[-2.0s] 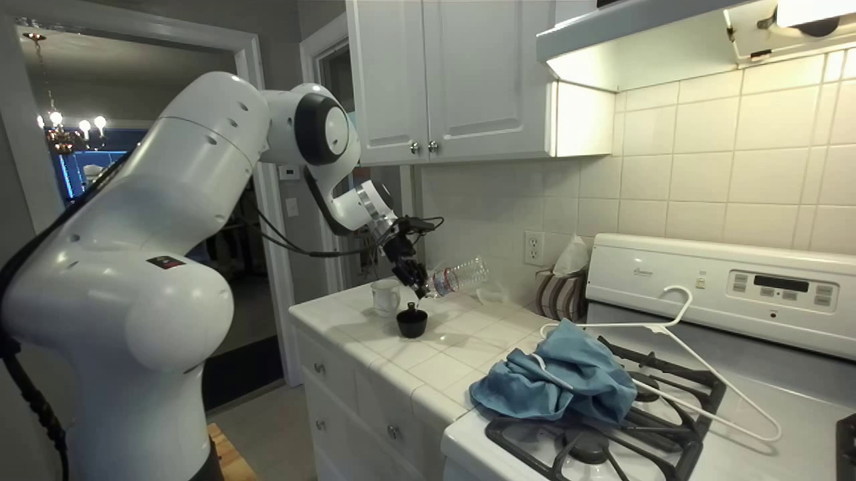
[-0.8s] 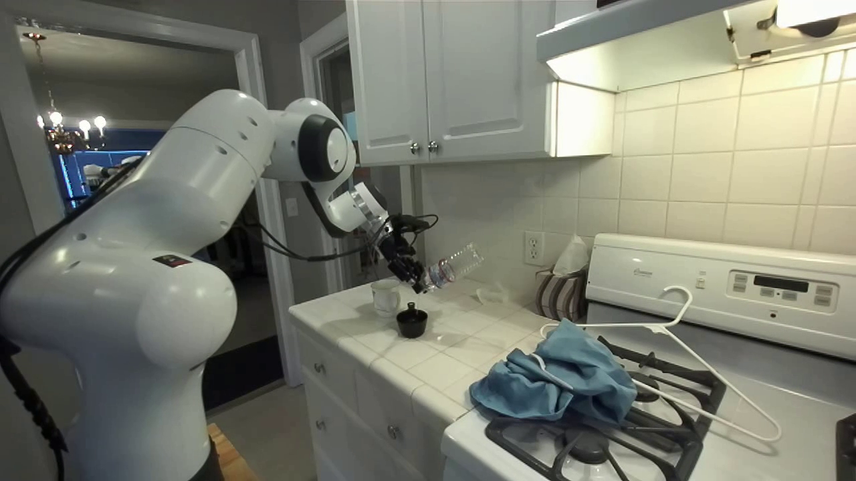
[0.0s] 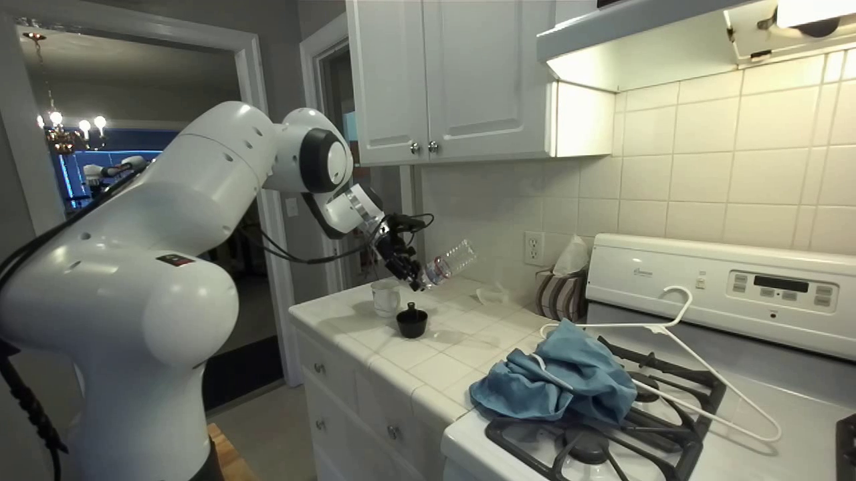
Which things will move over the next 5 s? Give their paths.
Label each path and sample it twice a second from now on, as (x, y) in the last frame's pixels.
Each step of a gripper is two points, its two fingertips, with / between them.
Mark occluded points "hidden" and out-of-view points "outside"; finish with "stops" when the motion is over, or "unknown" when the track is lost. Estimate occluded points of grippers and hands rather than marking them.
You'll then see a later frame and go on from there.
clear plastic bottle: (447, 263) (446, 262) (445, 260) (444, 260) (447, 265) (437, 273) (446, 279) (474, 273) (478, 242) (458, 223) (442, 207)
gripper: (425, 287)/(418, 287) (423, 285)/(417, 286) (423, 283)/(417, 283) (424, 282)/(418, 283) (425, 282)/(420, 284) (418, 282)/(413, 286) (426, 274)/(420, 281) (447, 263)/(442, 271) (450, 216)/(445, 225) (429, 183)/(423, 191) (425, 170)/(418, 175)

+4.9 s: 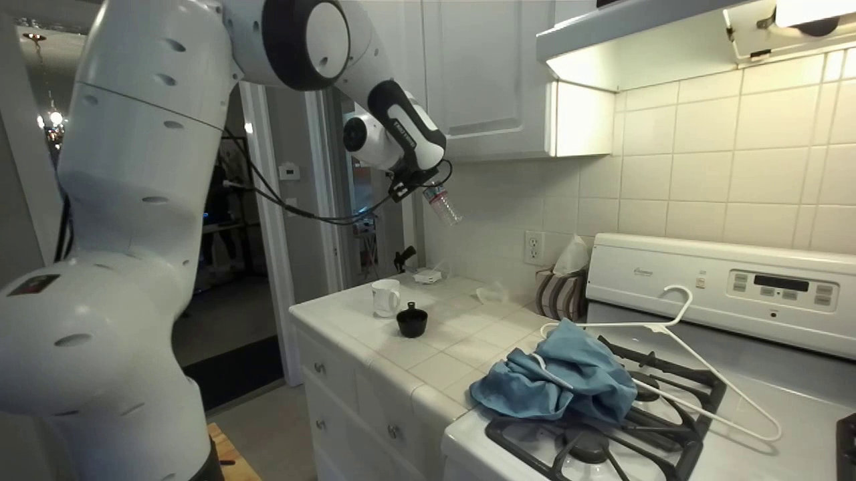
clear plastic bottle: (441, 206) (443, 218) (444, 230) (456, 262) hidden hidden hidden hidden hidden hidden hidden
gripper: (425, 171)/(418, 177) (425, 168)/(416, 172) (439, 182)/(430, 185) (461, 225)/(451, 227) (476, 242)/(465, 245) (473, 241)/(463, 244) (467, 250)/(456, 252) (462, 258)/(452, 261) (460, 258)/(450, 260) (462, 264)/(451, 266) (468, 264)/(445, 268)

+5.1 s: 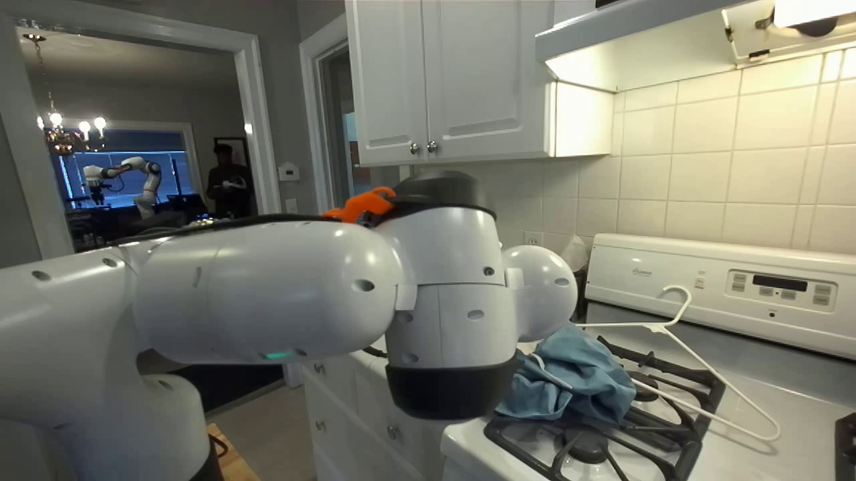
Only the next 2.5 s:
gripper: (469, 264)/(444, 268) (461, 277)/(430, 280) (464, 281)/(432, 285) (474, 282)/(441, 290) (474, 289)/(441, 298) (474, 289)/(441, 299)

